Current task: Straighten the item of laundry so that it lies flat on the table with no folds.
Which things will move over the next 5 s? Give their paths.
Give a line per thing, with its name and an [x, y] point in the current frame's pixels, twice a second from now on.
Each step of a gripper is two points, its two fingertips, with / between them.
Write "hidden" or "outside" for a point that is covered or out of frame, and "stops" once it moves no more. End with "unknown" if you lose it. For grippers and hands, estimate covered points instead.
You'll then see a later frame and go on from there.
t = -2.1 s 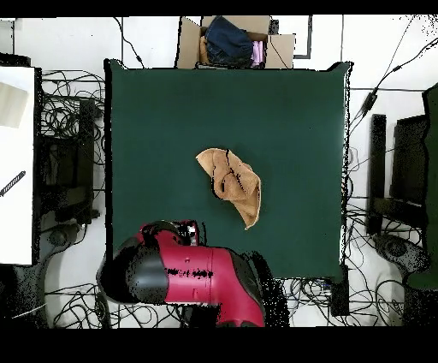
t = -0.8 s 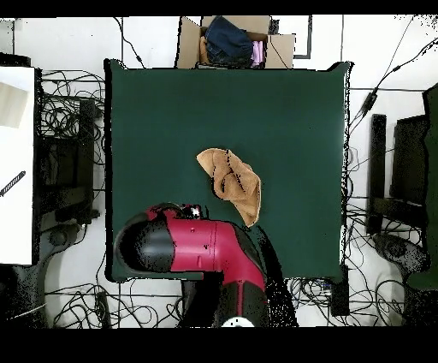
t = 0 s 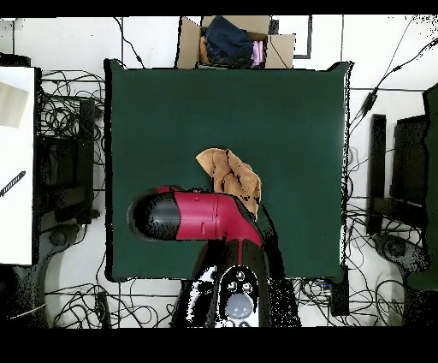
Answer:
gripper: [183, 195]/[198, 194] [185, 187]/[200, 185] [187, 180]/[201, 178] [188, 175]/[202, 173] [194, 171]/[208, 169] [209, 167]/[223, 167] [220, 162]/[235, 162] [223, 157]/[238, 158] [225, 161]/[240, 162] [223, 174]/[238, 175] [221, 186]/[236, 187]

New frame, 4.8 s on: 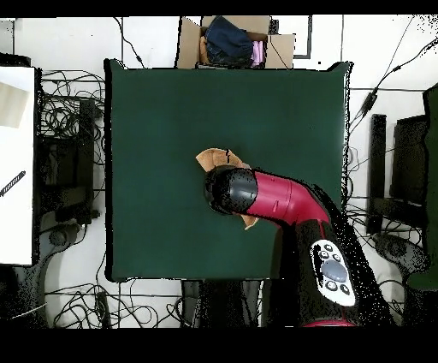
gripper: [222, 178]/[236, 179] [224, 191]/[238, 192] [223, 199]/[237, 199] [222, 202]/[236, 202] [222, 202]/[236, 202] [225, 200]/[239, 201] [234, 198]/[248, 199] [239, 197]/[253, 198] [244, 190]/[258, 192] [243, 199]/[258, 201] [240, 208]/[254, 209]

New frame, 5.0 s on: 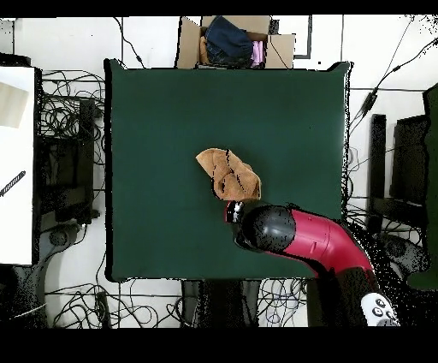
gripper: [238, 208]/[253, 210] [232, 205]/[247, 206] [229, 199]/[243, 199] [229, 194]/[243, 194] [231, 190]/[245, 191] [234, 183]/[247, 183] [231, 174]/[245, 174] [227, 170]/[241, 170] [227, 169]/[241, 169] [227, 166]/[240, 166] [226, 162]/[239, 161]

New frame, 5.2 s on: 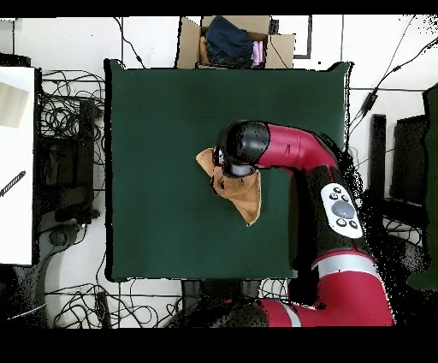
gripper: [226, 160]/[239, 160] [225, 157]/[239, 157] [223, 155]/[237, 155] [225, 155]/[239, 155] [229, 155]/[243, 155] [229, 155]/[243, 155] [233, 157]/[247, 157] [239, 160]/[252, 161] [238, 162]/[251, 163] stops

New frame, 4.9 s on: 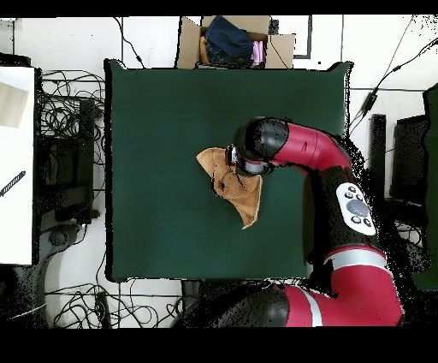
gripper: [235, 162]/[248, 163] [234, 163]/[247, 164] [231, 165]/[244, 166] [229, 164]/[242, 165] [229, 160]/[242, 161] [226, 157]/[239, 157] [221, 154]/[234, 155] [221, 151]/[234, 152] [226, 151]/[231, 151] [227, 151]/[227, 151] [227, 150]/[227, 150]

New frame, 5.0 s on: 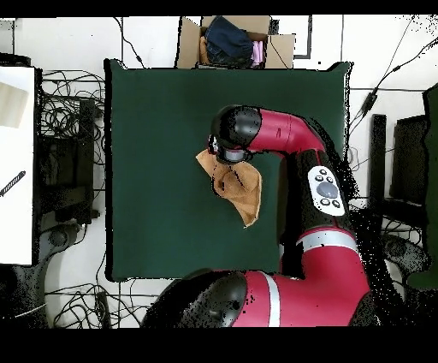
gripper: [227, 150]/[227, 150] [225, 149]/[229, 149] [221, 147]/[234, 147] [222, 152]/[235, 153] [221, 161]/[234, 162] [222, 165]/[229, 166] [224, 165]/[224, 165] [223, 165]/[223, 165] [231, 164]/[231, 164] [247, 162]/[247, 162] [252, 159]/[252, 159]

